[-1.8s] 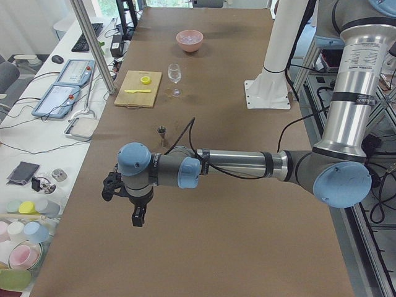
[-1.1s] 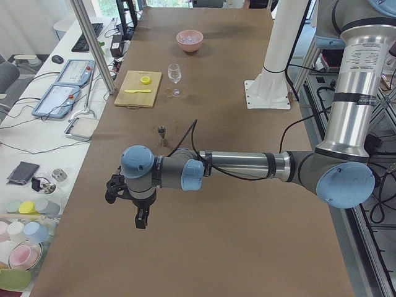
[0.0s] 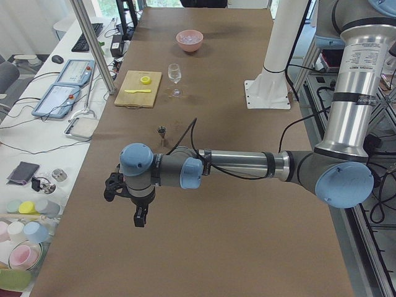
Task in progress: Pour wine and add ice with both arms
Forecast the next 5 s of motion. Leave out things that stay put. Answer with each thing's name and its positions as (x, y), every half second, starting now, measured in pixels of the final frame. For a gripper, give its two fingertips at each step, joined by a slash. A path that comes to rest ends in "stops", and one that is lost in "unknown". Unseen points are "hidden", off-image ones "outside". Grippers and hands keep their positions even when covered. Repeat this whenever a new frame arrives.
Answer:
robot's left gripper: (143, 222)/(149, 199) (142, 220)/(148, 196) (133, 201)/(142, 179) (143, 154)/(147, 136) (163, 121)/(161, 106) (180, 117)/(175, 104) (193, 123)/(187, 113) (190, 131)/(182, 121) (184, 135)/(177, 125) (178, 138)/(171, 128) (173, 139)/(165, 130)

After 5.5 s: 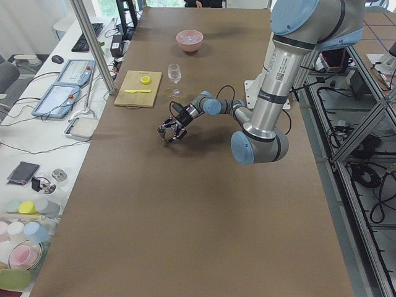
steel jigger: (163, 137) (163, 137) (162, 136) (159, 128) (156, 121) (154, 112) (156, 95) (159, 78) (163, 71) (168, 71) (173, 71)
robot's left gripper: (169, 142)/(161, 133) (167, 145)/(159, 136) (165, 145)/(157, 136) (162, 144)/(157, 139) (157, 137)/(154, 134) (149, 118)/(147, 115) (145, 95)/(144, 92) (149, 78)/(149, 75) (160, 75)/(162, 72) (165, 73)/(167, 70) (170, 76)/(172, 73)

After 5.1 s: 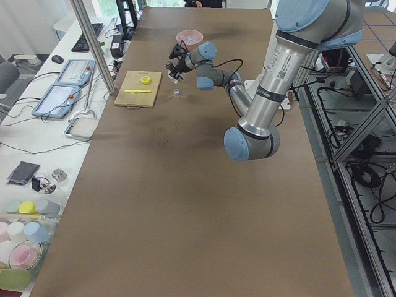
steel jigger: (174, 71) (177, 67) (180, 64) (183, 63) (185, 62) (186, 61) (187, 60) (185, 59) (183, 58) stops
robot's left gripper: (170, 76)/(172, 73) (173, 73)/(175, 70) (176, 65)/(177, 63) (180, 69)/(181, 67) (182, 67)/(184, 65) (184, 67)/(186, 66) (184, 67)/(186, 66) (182, 66)/(184, 65) (182, 62)/(184, 61) (179, 63)/(181, 63) (178, 65)/(180, 65)

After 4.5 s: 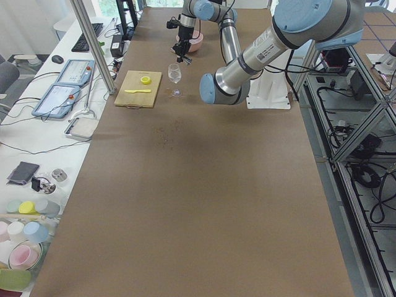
steel jigger: (181, 56) (181, 57) (180, 57) (179, 57) (179, 57) (178, 57) (172, 67) (161, 85) (151, 103) (156, 111) (165, 117)
robot's left gripper: (179, 63)/(181, 63) (178, 65)/(180, 65) (177, 64)/(180, 64) (176, 63)/(178, 63) (176, 63)/(179, 63) (177, 64)/(179, 63) (165, 70)/(167, 69) (153, 90)/(154, 88) (145, 110)/(146, 107) (147, 121)/(147, 117) (160, 122)/(160, 119)

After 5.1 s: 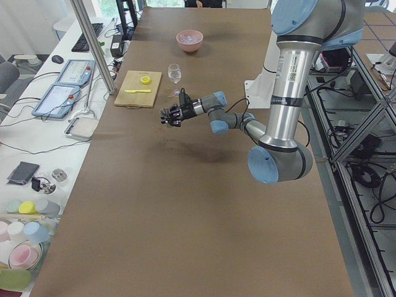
steel jigger: (166, 118) (168, 122) (169, 127) (170, 129) (170, 130) (170, 130) (170, 130) stops
robot's left gripper: (162, 123)/(161, 119) (164, 128)/(163, 125) (164, 132)/(164, 128) (164, 133)/(164, 130) (163, 134)/(163, 131) (164, 135)/(164, 131) (164, 135)/(164, 132) (165, 136)/(164, 133) (165, 134)/(165, 131) (165, 133)/(165, 130) (165, 134)/(165, 128)

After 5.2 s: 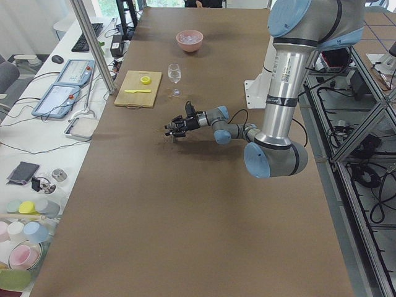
robot's left gripper: (165, 134)/(165, 128) (167, 137)/(167, 126) (170, 138)/(170, 126) (176, 139)/(175, 127) (182, 140)/(182, 128) (188, 131)/(188, 118) (195, 112)/(194, 100) (180, 107)/(182, 95) (156, 110)/(159, 99) (150, 113)/(153, 101) (149, 114)/(152, 102)
robot's right gripper: (187, 5)/outside (187, 5)/outside (187, 5)/outside (188, 5)/outside (188, 5)/outside (188, 5)/outside (188, 7)/(190, 1) (191, 18)/(190, 13) (191, 29)/(190, 22) (188, 39)/(186, 31) (189, 41)/(187, 34)

